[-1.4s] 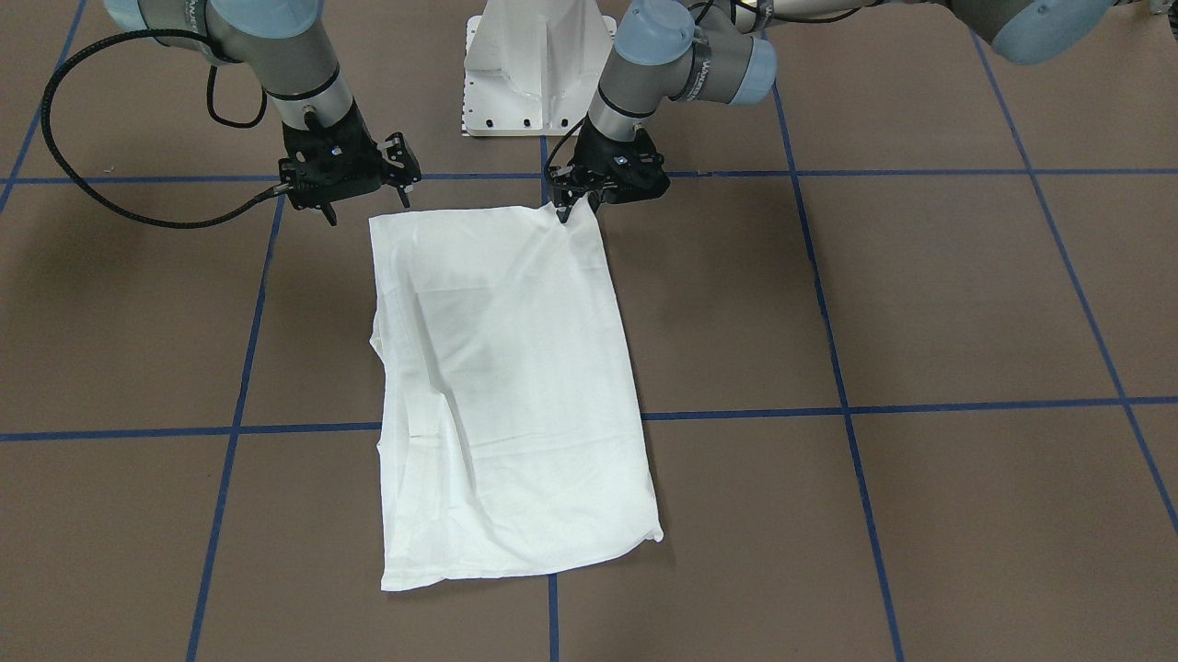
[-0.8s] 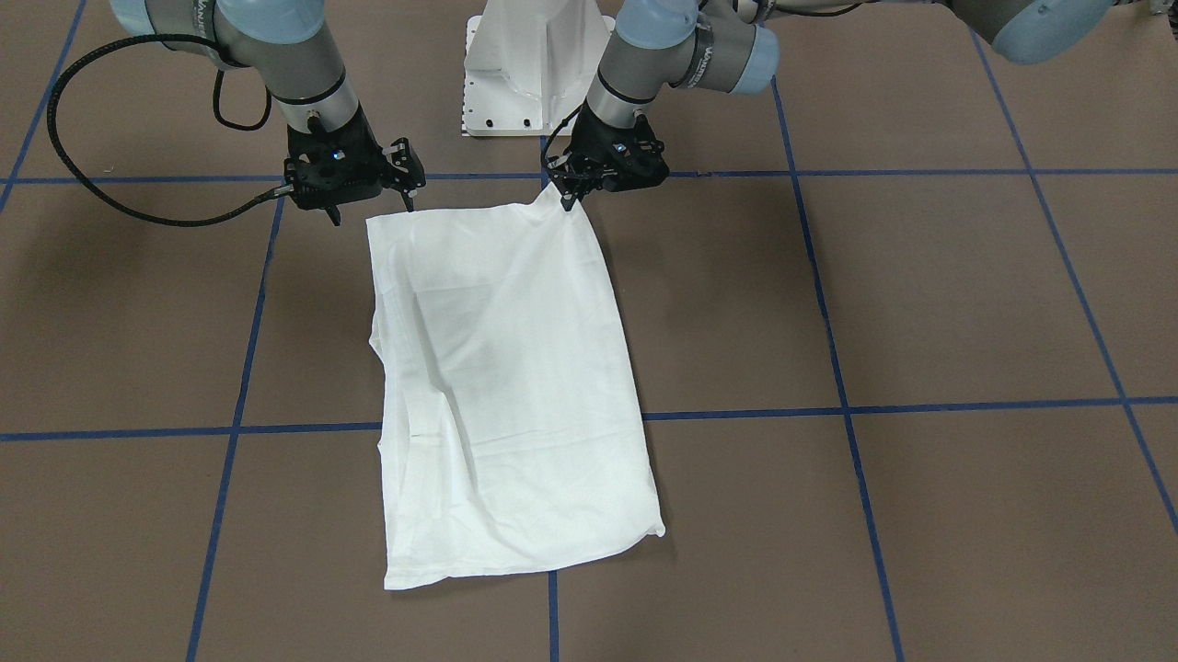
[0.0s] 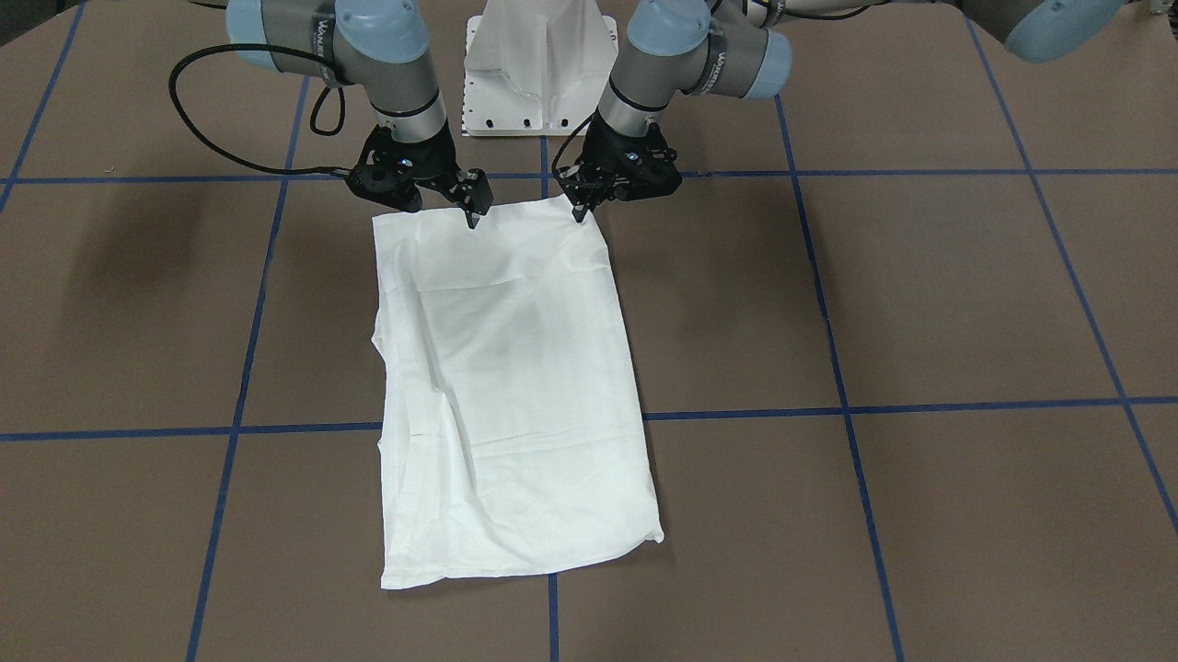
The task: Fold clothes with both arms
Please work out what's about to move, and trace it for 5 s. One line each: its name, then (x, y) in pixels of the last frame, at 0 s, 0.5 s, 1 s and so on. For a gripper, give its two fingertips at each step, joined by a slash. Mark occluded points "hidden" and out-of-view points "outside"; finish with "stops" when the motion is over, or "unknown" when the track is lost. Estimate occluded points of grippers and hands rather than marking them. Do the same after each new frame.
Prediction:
white shirt: (512, 393) (512, 393) (512, 393) (512, 393) (508, 392) (504, 390) (504, 384) (521, 331) (538, 277) (555, 224) (558, 255)
robot's left gripper: (580, 219)/(577, 219) (581, 222)/(578, 222) (581, 222)/(578, 222) (581, 222)/(578, 223) (583, 225)/(580, 226) (584, 226)/(581, 227) (580, 222)/(577, 222) (587, 184)/(584, 185) (601, 98)/(598, 98) (626, 57)/(623, 58) (635, 122)/(631, 122)
robot's right gripper: (472, 224)/(416, 207) (467, 235)/(423, 204) (463, 238)/(423, 205) (456, 240)/(417, 207) (450, 238)/(424, 215) (444, 231)/(437, 225) (450, 227)/(448, 225) (461, 203)/(459, 201) (489, 126)/(487, 125) (496, 97)/(493, 96) (500, 159)/(497, 158)

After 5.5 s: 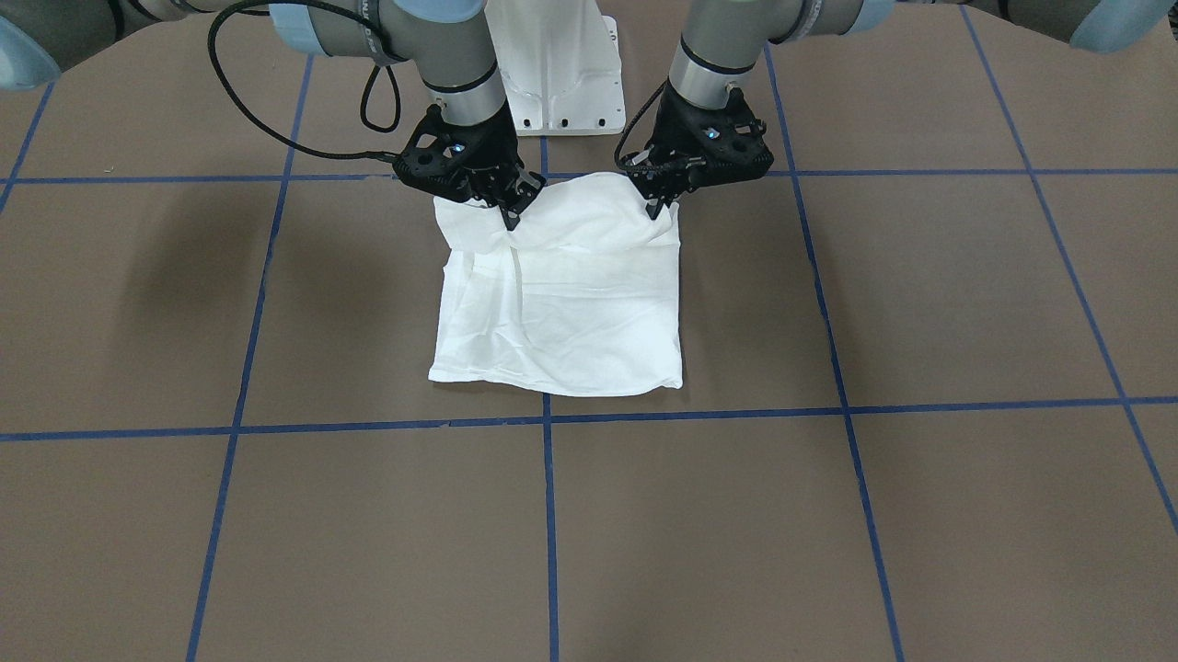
white shirt: (560, 289) (560, 301) (560, 309) (560, 310) stops
robot's left gripper: (656, 216)/(653, 217) (652, 256)/(649, 257) (662, 301)/(659, 301) (664, 311)/(660, 312) (667, 322)/(654, 325) (750, 344)/(695, 364) (857, 373)/(796, 392) (892, 381)/(831, 400) (902, 380)/(841, 400) (909, 380)/(848, 401) (913, 382)/(852, 402)
robot's right gripper: (512, 227)/(509, 226) (527, 273)/(524, 272) (522, 313)/(519, 312) (514, 326)/(511, 324) (523, 341)/(500, 330) (544, 338)/(487, 313) (580, 296)/(517, 285) (601, 259)/(539, 259) (612, 316)/(549, 319) (610, 427)/(542, 432) (577, 459)/(503, 467)

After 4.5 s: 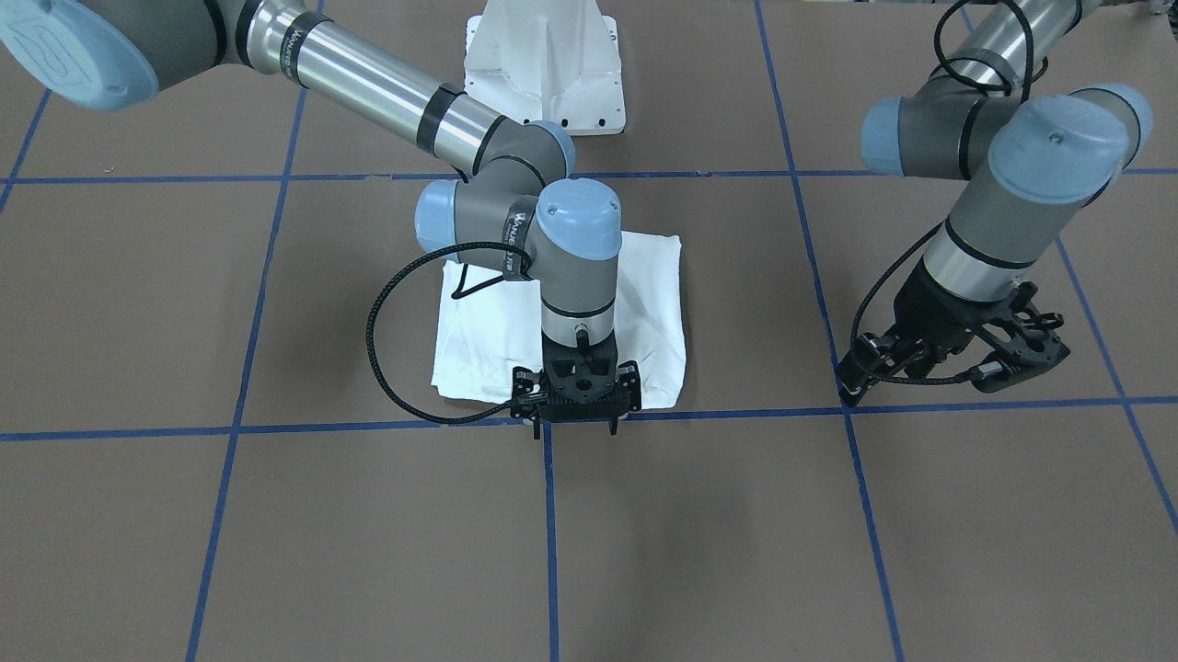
robot's right gripper: (610, 429)/(541, 433) (575, 460)/(500, 468) (483, 451)/(407, 465) (512, 405)/(444, 418) (512, 381)/(459, 390) (509, 371)/(463, 379) (505, 373)/(459, 381) (505, 374)/(464, 382) (507, 371)/(467, 378) (498, 374)/(480, 377) (484, 377)/(482, 378)

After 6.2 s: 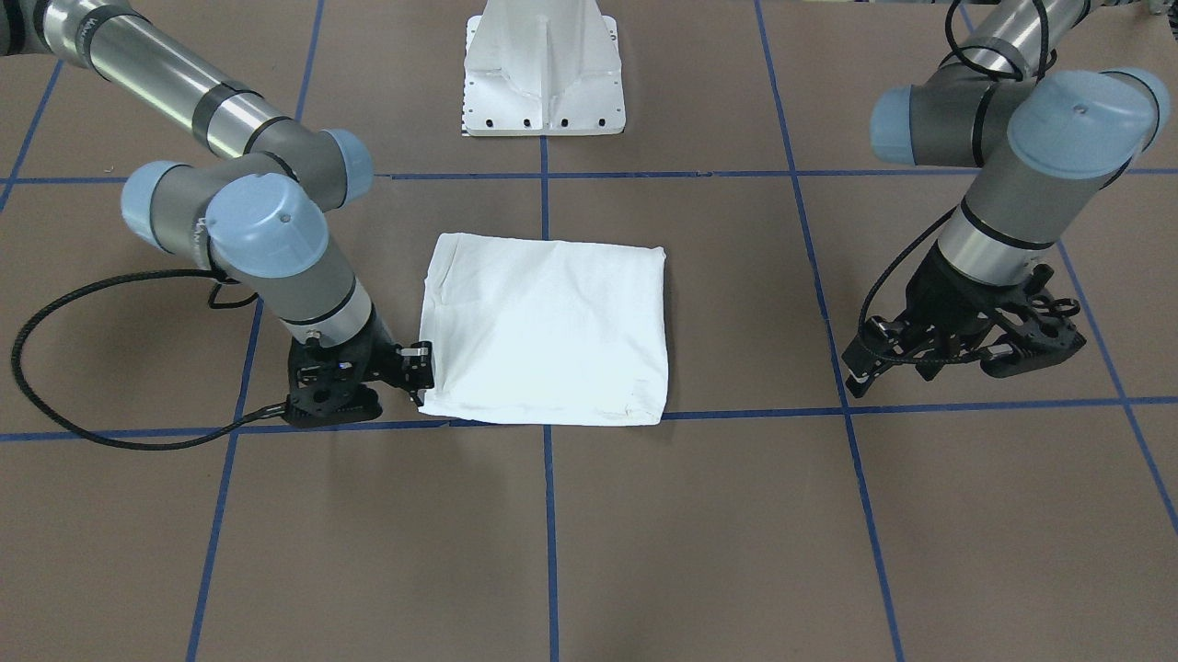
robot's left gripper: (920, 377)/(855, 391) (996, 372)/(921, 373) outside/(1147, 340) outside outside outside outside stops
robot's right gripper: (417, 401)/(378, 407) (220, 426)/(138, 443) outside outside outside outside outside outside outside stops

